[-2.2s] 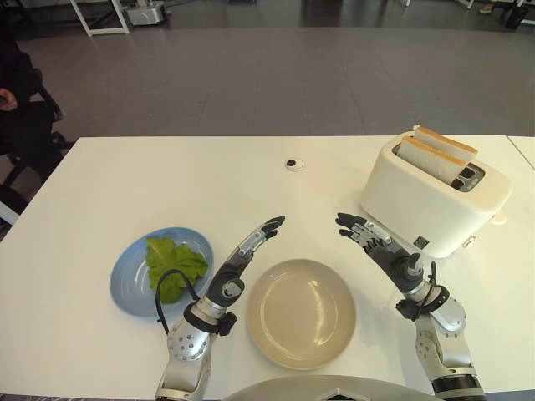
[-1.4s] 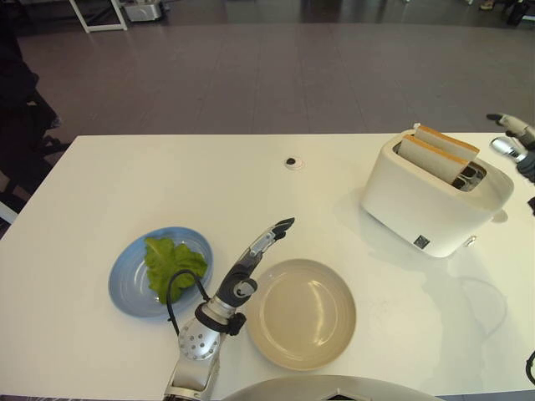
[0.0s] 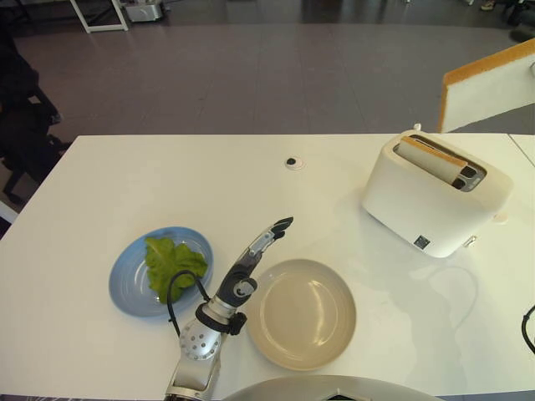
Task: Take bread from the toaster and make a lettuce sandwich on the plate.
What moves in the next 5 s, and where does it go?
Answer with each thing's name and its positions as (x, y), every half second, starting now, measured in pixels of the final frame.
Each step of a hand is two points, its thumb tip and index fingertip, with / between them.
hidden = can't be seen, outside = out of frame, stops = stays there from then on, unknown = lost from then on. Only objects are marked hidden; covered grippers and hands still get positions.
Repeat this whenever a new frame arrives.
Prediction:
white bread slice: (495, 87) (328, 286) (302, 308) stops
green lettuce leaf: (173, 267) (173, 267) (173, 267) (173, 267) (170, 270) (161, 271) (152, 267) (149, 270) (147, 267) (148, 262) (165, 250)
blue plate: (161, 272) (161, 272) (161, 272) (161, 272) (158, 274) (149, 275) (141, 272) stops
left robot hand: (252, 285)/(293, 218) (247, 277)/(287, 212) (238, 272)/(278, 205) (205, 270)/(229, 198) (173, 279)/(159, 244) (170, 284)/(166, 252) (156, 284)/(162, 249) (149, 278)/(144, 235) (151, 289)/(143, 258) (145, 289)/(149, 265) (159, 272)/(166, 248)
right robot hand: (533, 70)/(533, 60) (345, 267)/(331, 242) (311, 264)/(292, 250) (334, 240)/(299, 221) (362, 230)/(324, 201) (362, 231)/(324, 203) (361, 230)/(324, 202) (360, 227)/(325, 199) (361, 228)/(326, 199) stops

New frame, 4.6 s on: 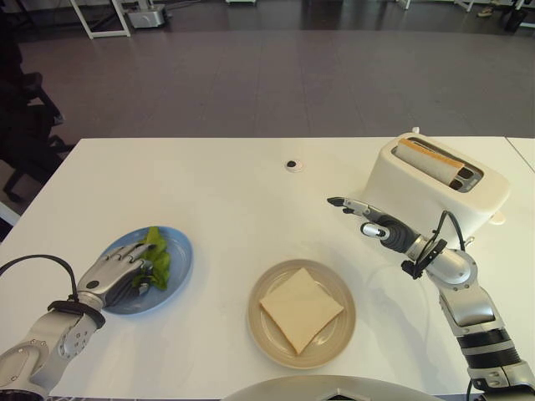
white bread slice: (426, 170) (426, 170) (426, 170) (426, 170) (426, 170) (426, 170) (426, 170) (437, 153) (447, 135) (397, 199) (326, 283)
green lettuce leaf: (148, 261) (169, 247) (191, 232) (314, 296) (307, 306) (303, 307) (298, 307) stops
left robot hand: (144, 289)/(150, 266) (163, 268)/(170, 244) (183, 247)/(189, 222) (299, 319)/(311, 299) (288, 326)/(301, 306) (286, 332)/(300, 272) (284, 339)/(299, 238) (261, 319)/(279, 225) (238, 299)/(258, 211) (235, 295)/(250, 211) (255, 311)/(265, 226)
right robot hand: (361, 228)/(327, 200) (363, 225)/(330, 197) (365, 222)/(333, 194) (369, 219)/(337, 190) (369, 219)/(337, 191) (392, 199)/(361, 159) (416, 179)/(385, 127) (441, 156)/(423, 112) (466, 133)/(461, 98) (419, 186)/(410, 159) (341, 260)/(325, 239)

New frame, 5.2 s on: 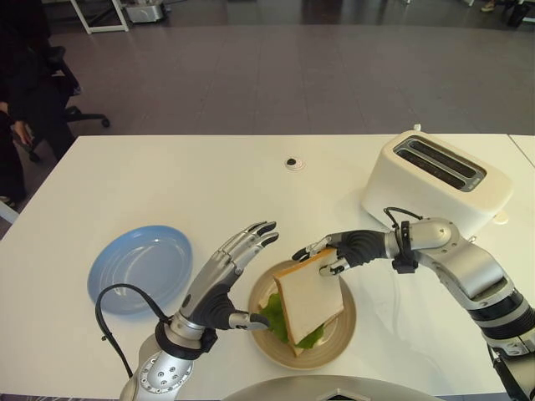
white bread slice: (301, 309) (305, 313) (311, 315) (312, 313) (313, 310) (313, 310) (307, 304) (289, 259) (280, 213) stops
white bread slice: (309, 296) (306, 301) (311, 307) (309, 303) (306, 299) (306, 298) (299, 292) (283, 249) (273, 203) stops
green lettuce leaf: (298, 309) (300, 312) (307, 315) (308, 312) (309, 309) (309, 308) (303, 302) (286, 257) (277, 211) stops
beige plate: (301, 314) (305, 317) (311, 320) (312, 317) (313, 314) (313, 313) (307, 307) (290, 262) (280, 214) stops
left robot hand: (268, 324)/(278, 236) (303, 362)/(312, 272) (293, 378)/(309, 311) (291, 374)/(306, 306) (290, 370)/(302, 301) (258, 369)/(262, 339) (256, 370)/(259, 353) (264, 319)/(259, 307) (261, 272)/(259, 250) (243, 311)/(265, 242) (189, 276)/(237, 205)
right robot hand: (321, 272)/(306, 252) (313, 278)/(294, 254) (307, 282)/(293, 261) (349, 274)/(317, 245) (392, 266)/(341, 229) (420, 346)/(393, 327) (388, 364)/(371, 350) (335, 322)/(323, 309) (325, 262)/(309, 240) (384, 264)/(330, 201) (424, 249)/(347, 195)

